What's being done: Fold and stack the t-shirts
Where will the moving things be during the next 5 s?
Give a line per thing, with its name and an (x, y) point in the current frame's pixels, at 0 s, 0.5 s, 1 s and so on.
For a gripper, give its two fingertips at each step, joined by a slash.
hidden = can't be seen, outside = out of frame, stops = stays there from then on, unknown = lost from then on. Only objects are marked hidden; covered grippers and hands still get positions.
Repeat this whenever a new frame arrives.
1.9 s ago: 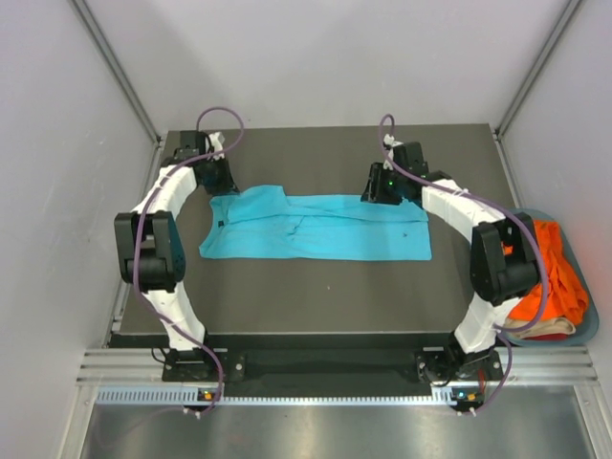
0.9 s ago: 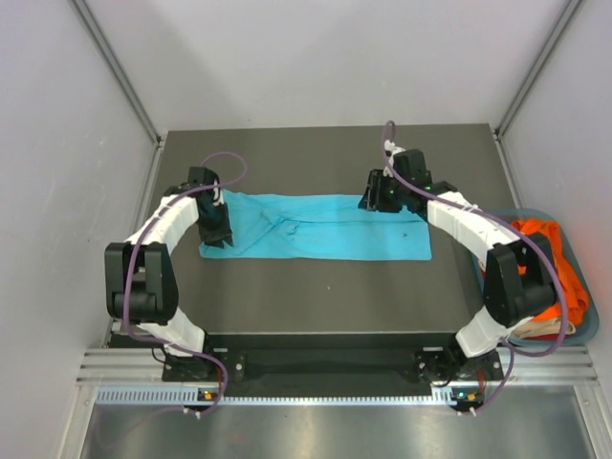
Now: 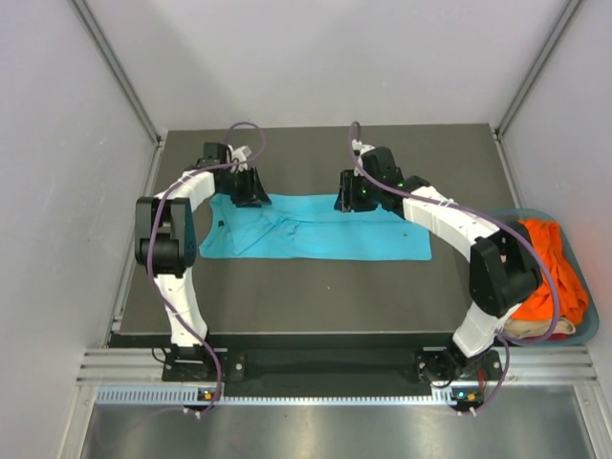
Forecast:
robot's left gripper: (263, 205)/(271, 202) (285, 227)/(290, 225) (246, 214)/(253, 210) (217, 229)/(224, 223) (217, 224)/(223, 218) (217, 228)/(224, 222) (214, 232)/(220, 226) (217, 237)/(224, 231) (215, 221)/(221, 215) (205, 223)/(212, 216) (219, 210)/(226, 203)
robot's right gripper: (336, 207)/(348, 206) (336, 208)/(347, 207) (313, 213)/(321, 214) (282, 230)/(290, 235) (277, 228)/(284, 235) (274, 227)/(277, 232) (284, 240)/(284, 240) (287, 240)/(287, 240) (293, 235)/(293, 235) (304, 219)/(312, 222) (355, 194)/(362, 197)

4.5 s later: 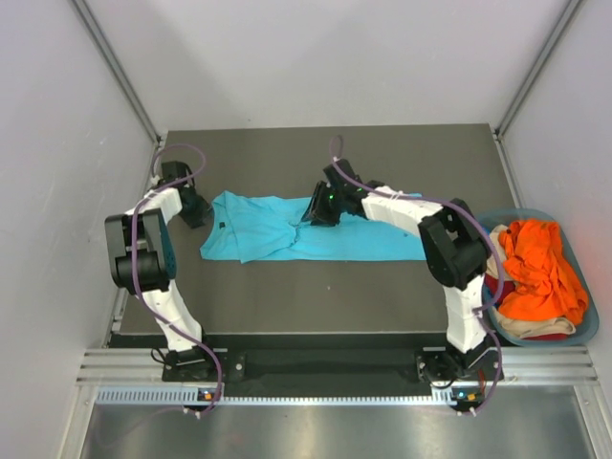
turquoise t-shirt: (315, 228) (315, 228) (315, 228) (315, 227) (315, 227) (316, 225) (319, 221) (317, 214) stops
robot's left gripper: (205, 223)/(212, 216) (219, 210)/(226, 203) (226, 204)/(233, 198) (230, 196)/(230, 196) (231, 194)/(231, 194) (229, 194)/(229, 194) (227, 189)/(227, 189) (236, 170)/(237, 169) (222, 171)/(226, 167) (211, 219)/(219, 212) (212, 234)/(220, 224)
robot's right gripper: (304, 219)/(312, 222) (355, 194)/(362, 197) (399, 191)/(409, 193) (420, 197)/(431, 200) (416, 194)/(421, 196) (420, 196)/(420, 196) (433, 196)/(433, 196) (434, 193)/(439, 196) (432, 193)/(432, 193) (421, 213)/(421, 213) (423, 215)/(423, 215)

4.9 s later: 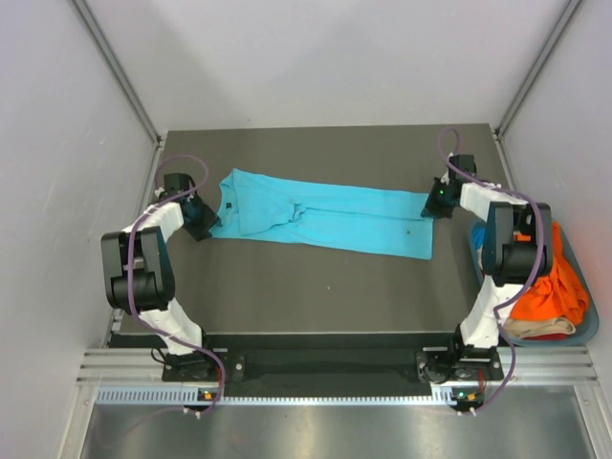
turquoise t-shirt: (317, 214) (317, 214) (317, 214) (317, 214) (317, 214) (316, 213) (306, 208) stops
robot's left gripper: (212, 234)/(220, 225) (211, 231)/(219, 223) (201, 223)/(209, 215) (208, 236)/(216, 227) (214, 239)/(215, 237) (206, 216)/(206, 216) (197, 179)/(197, 179) (198, 175)/(204, 168) (209, 203)/(218, 195) (285, 248)/(295, 240) (345, 263)/(353, 257)
robot's right gripper: (423, 215)/(423, 215) (423, 218)/(423, 218) (423, 211)/(426, 212) (408, 200)/(418, 204) (407, 197)/(419, 202) (405, 194)/(420, 199) (397, 186)/(413, 192) (384, 203)/(400, 207) (386, 199)/(402, 203) (390, 204)/(406, 208) (408, 206)/(426, 212)

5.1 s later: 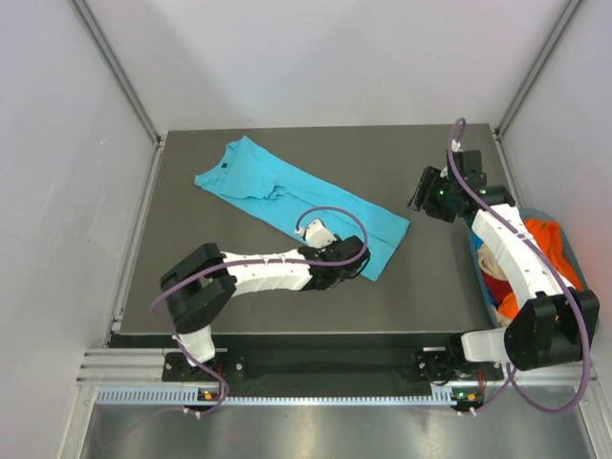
turquoise t-shirt: (301, 207) (301, 207) (301, 207) (301, 207) (301, 207) (301, 207) (301, 208) (300, 219) (299, 230) stops
robot's left gripper: (349, 265)/(355, 259) (356, 270)/(362, 266) (368, 272)/(373, 268) (366, 278)/(371, 274) (363, 278)/(369, 274) (368, 277)/(368, 277) (367, 280)/(367, 280) (351, 302)/(351, 302) (329, 321)/(329, 321) (312, 294)/(325, 286) (223, 217)/(232, 204)
robot's right gripper: (411, 206)/(429, 212) (418, 206)/(436, 213) (420, 205)/(438, 213) (422, 205)/(440, 213) (422, 205)/(440, 213) (423, 204)/(441, 212) (420, 209)/(438, 216) (410, 219)/(429, 224) (401, 217)/(422, 223) (371, 198)/(393, 201) (331, 176)/(349, 179)

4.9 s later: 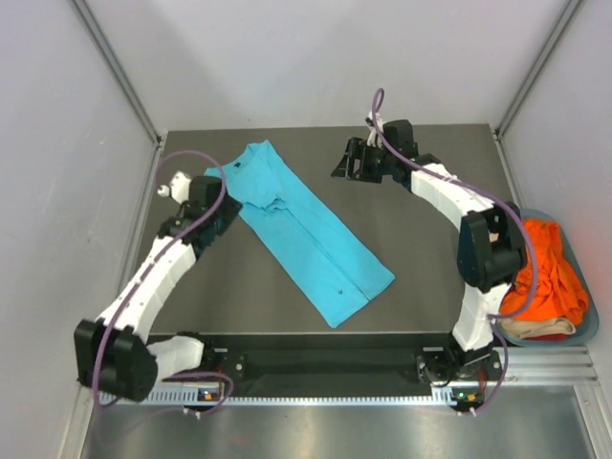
turquoise t-shirt: (299, 230) (299, 230) (298, 230) (292, 225) (283, 217) stops
robot's left gripper: (229, 218)/(239, 204) (209, 214)/(215, 202) (211, 188)/(217, 178) (211, 165)/(211, 165) (214, 157)/(217, 151) (210, 210)/(216, 201) (276, 265)/(282, 261) (287, 305)/(292, 303) (292, 306)/(296, 304) (289, 313)/(295, 310) (293, 311)/(293, 311)
robot's right gripper: (332, 175)/(351, 177) (332, 177)/(351, 179) (334, 178)/(353, 179) (326, 172)/(340, 175) (327, 173)/(340, 175) (346, 204)/(363, 206) (354, 211)/(373, 213) (356, 214)/(375, 216) (357, 214)/(375, 216) (356, 214)/(375, 216) (359, 225)/(379, 226)

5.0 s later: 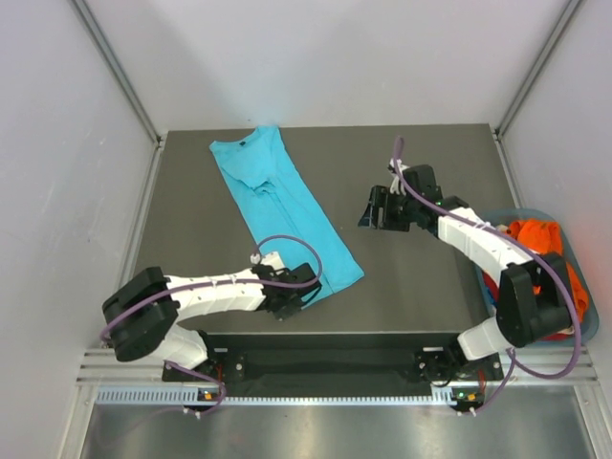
turquoise t-shirt: (283, 217) (277, 225) (276, 227) (276, 227) (276, 227) (276, 227) (280, 232) (281, 236) stops
robot's left gripper: (293, 311)/(293, 311) (269, 323)/(269, 323) (260, 326)/(274, 321) (261, 330)/(270, 324) (271, 327)/(275, 325) (270, 327)/(270, 327) (272, 331)/(272, 331) (262, 330)/(262, 330) (259, 338)/(266, 334) stops
robot's right gripper: (359, 225)/(379, 226) (352, 270)/(367, 270) (338, 286)/(353, 286) (338, 289)/(350, 288) (342, 292)/(346, 292) (345, 295)/(345, 295) (350, 302)/(350, 302) (348, 309)/(348, 309) stops

